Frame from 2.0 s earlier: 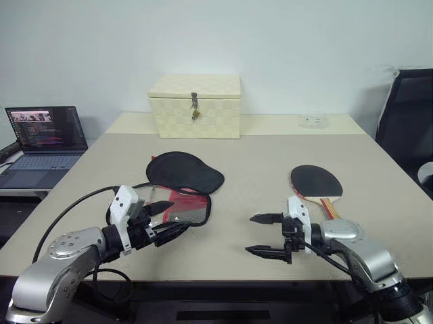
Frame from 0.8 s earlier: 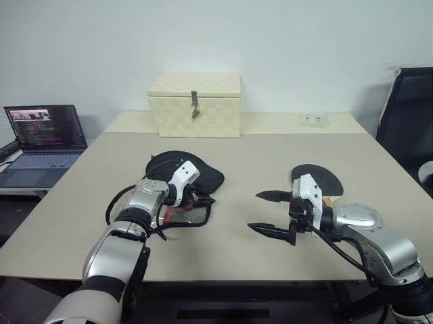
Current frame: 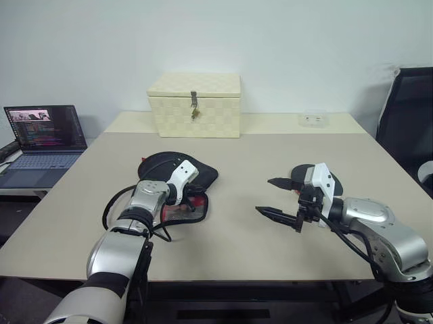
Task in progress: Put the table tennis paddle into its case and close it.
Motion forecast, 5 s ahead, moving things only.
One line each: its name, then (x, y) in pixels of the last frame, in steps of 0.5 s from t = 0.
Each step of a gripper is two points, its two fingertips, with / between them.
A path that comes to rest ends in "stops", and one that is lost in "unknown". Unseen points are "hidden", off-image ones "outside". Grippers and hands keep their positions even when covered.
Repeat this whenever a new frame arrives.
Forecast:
black and red paddle case: (165, 190) (197, 200) (205, 205) (203, 206) (200, 207) (200, 207) (196, 207) (225, 190) (247, 196) (238, 196) (249, 198)
green zipper pull ring: hidden (150, 205) (158, 202) hidden (153, 203) (153, 203) (153, 203) (191, 184) (212, 179) stops
left gripper: (203, 189)/(206, 190) (229, 209)/(232, 212) (237, 219)/(239, 222) (213, 196)/(219, 207) (188, 203)/(196, 215) (183, 200)/(192, 211) (183, 198)/(193, 208) (195, 184)/(202, 195) (200, 182)/(206, 193) (200, 183)/(206, 194) (203, 185)/(210, 196)
right gripper: (267, 181)/(255, 207) (271, 192)/(258, 220) (271, 193)/(258, 221) (261, 181)/(246, 197) (248, 179)/(232, 190) (241, 186)/(229, 193) (234, 191)/(231, 194) (267, 180)/(265, 180) (287, 191)/(284, 192) (267, 201)/(265, 202) (297, 175)/(294, 194)

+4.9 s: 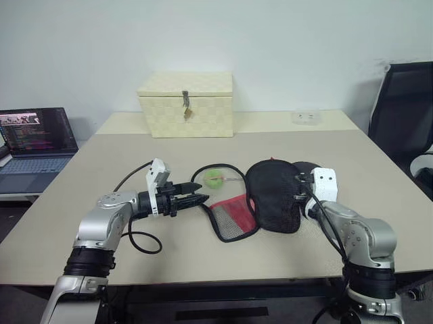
black and red paddle case: (249, 198) (249, 198) (249, 198) (251, 198) (246, 198) (247, 198) (249, 198) (250, 198) (252, 198) (255, 195) (272, 192)
table tennis paddle: (313, 186) (314, 186) (312, 186) (323, 183) (287, 168) (279, 176) (277, 187) (278, 188) (281, 188) (281, 189) (277, 188)
left gripper: (202, 186)/(210, 196) (205, 185)/(211, 196) (207, 184)/(213, 196) (205, 186)/(211, 198) (198, 185)/(204, 197) (191, 186)/(197, 198) (184, 186)/(190, 199) (179, 189)/(185, 199) (190, 195)/(194, 200) (214, 191)/(216, 194) (259, 168)/(260, 170)
right gripper: (295, 178)/(294, 196) (309, 169)/(299, 189) (319, 182)/(309, 203) (327, 191)/(320, 199) (295, 184)/(289, 189) (287, 189)/(279, 195) (283, 197)/(275, 203) (270, 186)/(257, 204) (271, 182)/(253, 200) (279, 188)/(261, 206) (301, 184)/(281, 198)

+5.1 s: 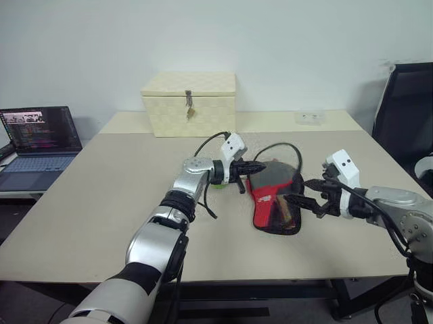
black and red paddle case: (275, 191) (273, 195) (271, 195) (267, 193) (243, 205) (236, 220) (238, 225) (237, 227) (240, 229) stops
table tennis paddle: (277, 188) (275, 188) (273, 188) (268, 186) (243, 196) (236, 210) (237, 214) (237, 216) (240, 217) stops
green zipper pull ring: (216, 179) (215, 179) (213, 179) (209, 180) (205, 180) (207, 181) (208, 182) (208, 182) (210, 182) (214, 182) (214, 182)
left gripper: (265, 165)/(266, 167) (239, 167)/(240, 169) (212, 174)/(213, 176) (206, 180)/(207, 182) (209, 198)/(209, 201) (209, 211)/(209, 213) (210, 213)/(210, 215) (209, 210)/(209, 213) (202, 198)/(206, 203) (184, 173)/(198, 183) (201, 175)/(217, 184)
right gripper: (304, 183)/(283, 197) (312, 191)/(291, 196) (296, 200)/(284, 201) (283, 199)/(276, 201) (254, 212)/(249, 214) (248, 227)/(243, 229) (251, 230)/(247, 232) (259, 231)/(250, 238) (265, 221)/(246, 234) (237, 197)/(219, 209) (235, 201)/(218, 213)

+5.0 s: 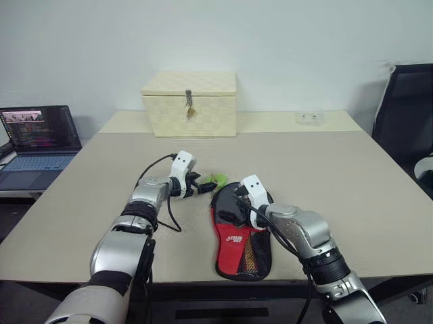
green zipper pull ring: (214, 182) (213, 181) (211, 180) (235, 180) (264, 180) (292, 182) (281, 191) (280, 189) (280, 189) (279, 188) (289, 188)
left gripper: (201, 175)/(217, 184) (205, 184)/(212, 189) (207, 185)/(209, 187) (231, 182)/(232, 184) (259, 179)/(261, 181) (286, 178)/(288, 180) (275, 181)/(280, 187) (256, 167)/(267, 184) (241, 200)/(249, 215) (243, 203)/(251, 220) (248, 204)/(256, 222)
right gripper: (235, 201)/(218, 213) (239, 202)/(224, 213) (237, 202)/(224, 212) (241, 209)/(228, 221) (242, 217)/(230, 230) (244, 223)/(231, 237) (241, 220)/(229, 236) (266, 205)/(251, 225) (299, 187)/(286, 198) (285, 187)/(279, 194) (291, 189)/(288, 193)

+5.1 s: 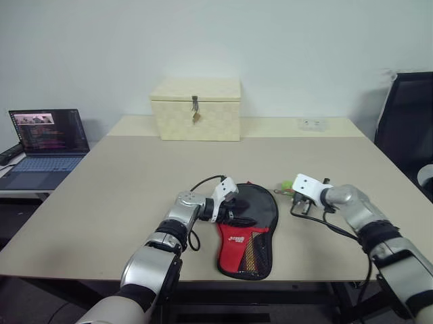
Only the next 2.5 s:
black and red paddle case: (246, 229) (251, 230) (254, 232) (256, 234) (255, 234) (252, 234)
table tennis paddle: (247, 218) (252, 219) (255, 220) (258, 222) (257, 222) (254, 221)
green zipper pull ring: (292, 188) (306, 224) (304, 264) (294, 301) (281, 310) (267, 302)
left gripper: (249, 205)/(257, 222) (256, 206)/(264, 223) (260, 206)/(270, 224) (266, 205)/(277, 224) (267, 203)/(279, 221) (261, 200)/(274, 217)
right gripper: (293, 190)/(291, 192) (313, 228)/(311, 231) (310, 270)/(308, 273) (302, 306)/(300, 310) (291, 300)/(289, 311) (288, 242)/(285, 269)

